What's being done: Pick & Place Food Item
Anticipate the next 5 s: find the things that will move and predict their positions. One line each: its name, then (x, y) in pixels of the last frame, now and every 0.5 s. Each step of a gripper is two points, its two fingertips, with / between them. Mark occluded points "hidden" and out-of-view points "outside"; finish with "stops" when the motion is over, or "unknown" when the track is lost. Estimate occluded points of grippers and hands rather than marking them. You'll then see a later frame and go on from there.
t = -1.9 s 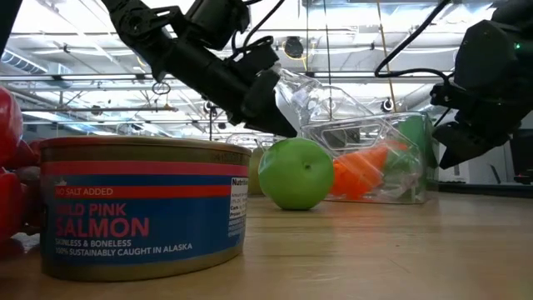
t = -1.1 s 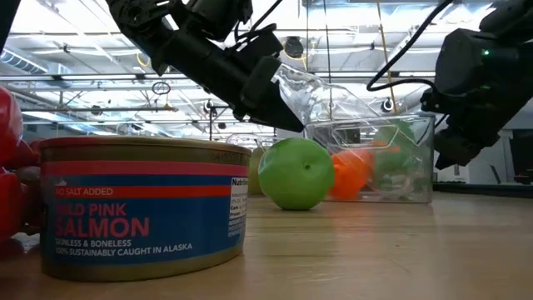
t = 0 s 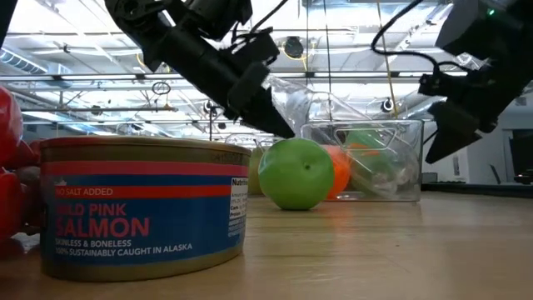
robot's left gripper: (296, 134)/(297, 134) (286, 118)/(287, 117) (249, 85)/(249, 86) (249, 80)/(241, 94) (263, 99)/(249, 125) (250, 62)/(247, 69) (254, 67)/(247, 55) (256, 103)/(248, 95) (260, 113)/(248, 105) (266, 123)/(254, 114) (267, 120)/(254, 111)
robot's right gripper: (429, 162)/(429, 162) (429, 157)/(429, 157) (445, 176)/(445, 176) (445, 181)/(445, 181) (443, 179)/(443, 179) (442, 174)/(442, 174) (438, 171)/(438, 171) stops

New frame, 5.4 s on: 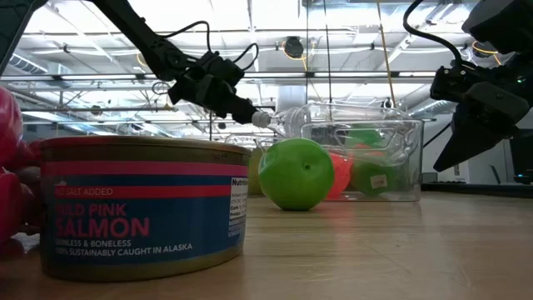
clear plastic bottle: (340, 131) (340, 131) (340, 131) (345, 129) (347, 124) (340, 116) (335, 107) (337, 102) (342, 108) (343, 119) (340, 119)
clear plastic bin: (361, 161) (361, 161) (361, 161) (370, 161) (376, 161) (376, 161) (376, 161) (376, 161) (371, 161) (360, 162) (349, 162)
orange bottle: (330, 174) (330, 174) (330, 174) (338, 174) (343, 174) (342, 174) (342, 174) (343, 173) (340, 172) (335, 173) (331, 176)
robot's left gripper: (269, 118)/(255, 111) (269, 123)/(259, 118) (270, 122)/(261, 118) (270, 123)/(265, 121) (271, 117)/(266, 115) (259, 94)/(255, 93) (265, 54)/(260, 54) (274, 43)/(268, 41) (287, 47)/(280, 46) (290, 51)/(282, 51) (298, 45)/(290, 45)
robot's right gripper: (436, 169)/(436, 169) (436, 169)/(436, 169) (436, 169)/(436, 169) (436, 169)/(436, 169) (437, 170)/(437, 170) (437, 170)/(437, 170) (441, 172)/(441, 172) (440, 171)/(440, 171) (439, 171)/(439, 171) (416, 160)/(416, 160) (407, 173)/(407, 173)

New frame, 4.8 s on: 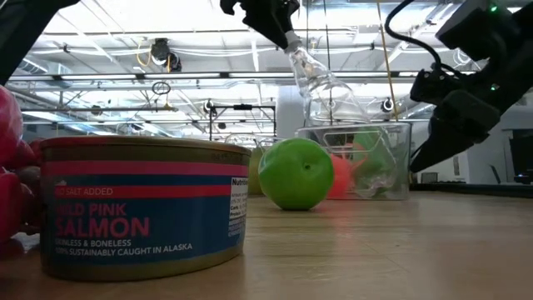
clear plastic bottle: (341, 119) (342, 117) (346, 115) (344, 115) (339, 115) (334, 115) (311, 133) stops
clear plastic bin: (353, 162) (344, 162) (341, 163) stops
robot's left gripper: (295, 47)/(287, 47) (303, 41)/(295, 42) (320, 40)/(313, 41) (297, 31)/(289, 31) (293, 34)/(284, 33) (301, 34)/(291, 33) (301, 38)/(291, 36) outside (221, 42)/(220, 41) (230, 114)/(230, 114) (257, 120)/(257, 120)
robot's right gripper: (412, 170)/(412, 170) (400, 173)/(400, 173) (397, 171)/(397, 171) (397, 172)/(397, 172) (395, 169)/(395, 169) (395, 169)/(395, 169) (395, 169)/(395, 169) (387, 146)/(387, 146) (348, 64)/(348, 65) (307, 74)/(311, 79) (271, 71)/(276, 78)

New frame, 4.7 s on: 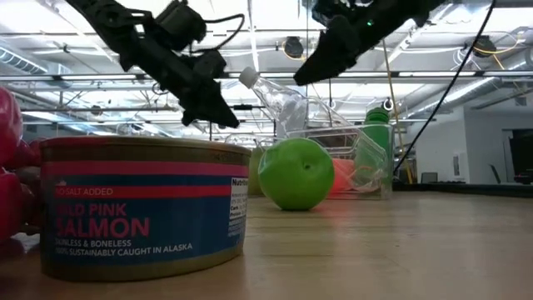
clear plastic bottle: (311, 133) (311, 133) (311, 133) (311, 133) (312, 134) (317, 117) (325, 109) (344, 111) (357, 114) stops
robot's left gripper: (242, 125)/(242, 125) (257, 120)/(257, 120) (259, 117)/(259, 116) (259, 116)/(260, 116) (260, 116)/(260, 116) (260, 116)/(260, 116) (259, 113)/(259, 113) (261, 110)/(261, 110) stops
robot's right gripper: (293, 77)/(297, 82) (261, 71)/(266, 79) (253, 68)/(258, 77) (244, 85)/(248, 94) (244, 92)/(246, 96) (245, 62)/(248, 68) (263, 32)/(266, 40) (314, 32)/(317, 40) (334, 42)/(337, 50) (332, 48)/(337, 61) (333, 34)/(339, 53)

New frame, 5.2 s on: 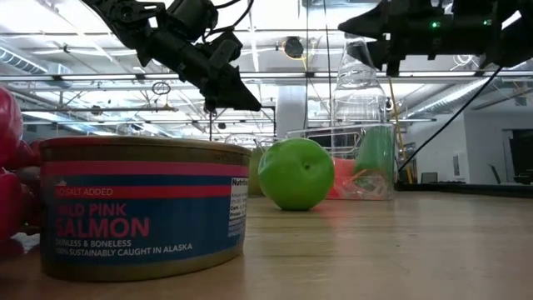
robot's right gripper: (338, 26)/(343, 47) (348, 0)/(352, 25) (380, 17)/(394, 31) (367, 70)/(381, 84) (376, 102)/(390, 115) (376, 117)/(387, 131) (380, 124)/(386, 132) (378, 125)/(383, 133) (384, 129)/(387, 133) (382, 119)/(383, 120) (377, 121)/(377, 122)

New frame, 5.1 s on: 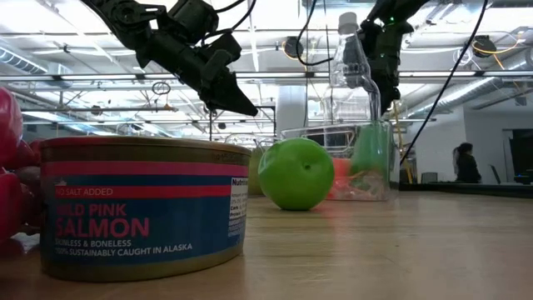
robot's right gripper: (376, 122)/(377, 123) (371, 121)/(372, 122) (375, 116)/(380, 125) (378, 126)/(381, 134) (374, 128)/(376, 133) (370, 128)/(372, 133) (364, 123)/(364, 124) (364, 123)/(364, 123) (368, 91)/(368, 91) (370, 115)/(384, 134) (361, 123)/(377, 142)

